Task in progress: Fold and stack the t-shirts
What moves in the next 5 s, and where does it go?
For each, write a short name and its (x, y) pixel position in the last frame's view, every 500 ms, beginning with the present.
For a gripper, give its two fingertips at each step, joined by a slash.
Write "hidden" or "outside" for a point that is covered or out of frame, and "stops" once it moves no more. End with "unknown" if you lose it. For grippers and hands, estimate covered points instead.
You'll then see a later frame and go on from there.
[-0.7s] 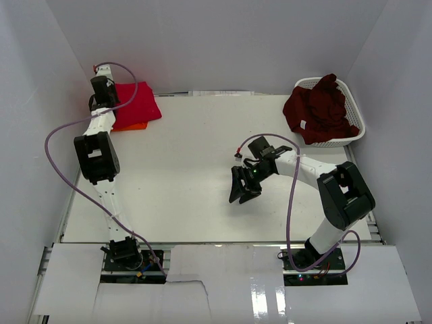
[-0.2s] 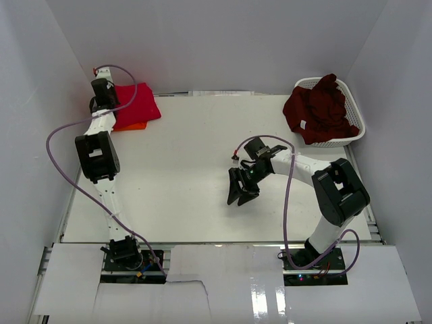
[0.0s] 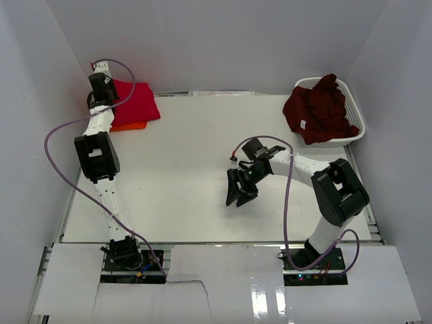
folded red t-shirt: (132, 104) (129, 102) (126, 101) (123, 100) (120, 100) (119, 102) stops
robot's left gripper: (110, 92)/(110, 92) (109, 89)/(109, 89) (106, 90)/(106, 90) (101, 83)/(101, 83) (98, 87)/(98, 87) (95, 93)/(95, 93) (99, 105)/(99, 105) (97, 100)/(98, 100) (88, 97)/(106, 92) (103, 87)/(103, 87) (105, 94)/(105, 94)
robot's right gripper: (226, 205)/(236, 206) (224, 206)/(234, 207) (222, 207)/(232, 208) (222, 207)/(231, 208) (221, 207)/(230, 208) (220, 207)/(230, 208) (218, 208)/(228, 209) stops

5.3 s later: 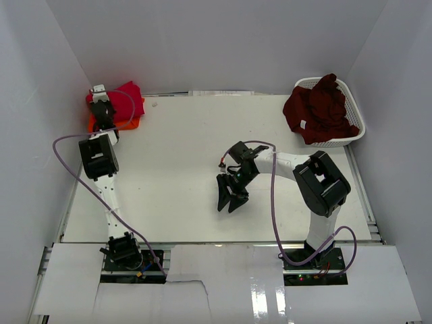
robot's left gripper: (104, 99)/(104, 99) (98, 97)/(98, 97) (98, 102)/(98, 102) (98, 101)/(98, 101) (103, 97)/(103, 97) (113, 83)/(113, 83) (103, 100)/(103, 100) (103, 137)/(122, 129) (101, 142)/(123, 132) (101, 139)/(124, 130) (105, 135)/(128, 128)
robot's right gripper: (218, 210)/(228, 212) (218, 210)/(228, 211) (218, 210)/(228, 212) (218, 210)/(228, 212) (221, 211)/(231, 212) (225, 212)/(234, 212) (226, 209)/(234, 208) (227, 209)/(235, 207) stops

